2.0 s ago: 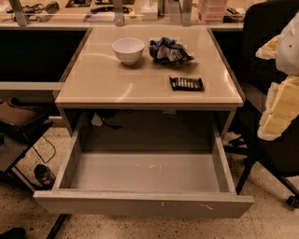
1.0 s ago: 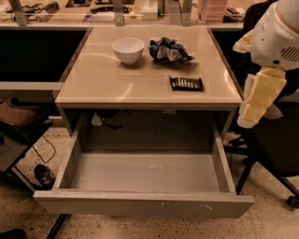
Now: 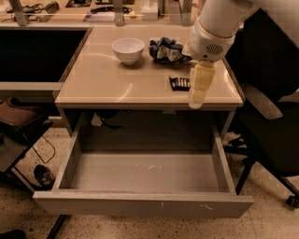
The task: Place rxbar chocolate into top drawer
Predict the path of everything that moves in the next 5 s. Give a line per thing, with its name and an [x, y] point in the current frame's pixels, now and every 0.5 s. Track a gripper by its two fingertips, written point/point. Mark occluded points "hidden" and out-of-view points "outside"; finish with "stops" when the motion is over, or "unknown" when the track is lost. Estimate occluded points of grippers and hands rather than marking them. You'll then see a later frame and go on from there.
robot gripper: [194, 105]/[184, 50] [188, 99]/[179, 52] [192, 95]/[186, 50] [197, 93]/[195, 50] [196, 94]/[194, 55] [195, 94]/[194, 60] [192, 99]/[191, 67] [191, 99]/[191, 67] [189, 98]/[190, 68] [187, 94]/[188, 70] [186, 88]/[187, 73]

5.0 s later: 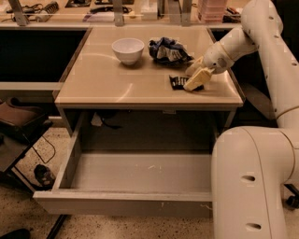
black rxbar chocolate bar: [186, 83] [216, 70] [252, 48] [256, 46] [246, 60] [224, 92] [195, 136] [188, 142] [170, 157] [160, 159] [160, 157]
robot gripper: [186, 88]/[187, 73] [214, 76]/[216, 60] [248, 59]/[251, 37] [250, 58]/[255, 34] [241, 71]/[245, 49] [219, 103]/[223, 82] [192, 145]/[194, 127] [186, 152]/[187, 133] [168, 167]/[171, 148] [158, 169]/[161, 152] [158, 166]/[161, 149]

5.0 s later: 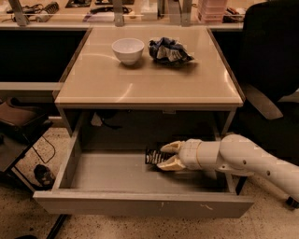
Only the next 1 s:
robot gripper: [158, 166]/[161, 149] [159, 165]/[163, 147] [159, 163]/[165, 141]

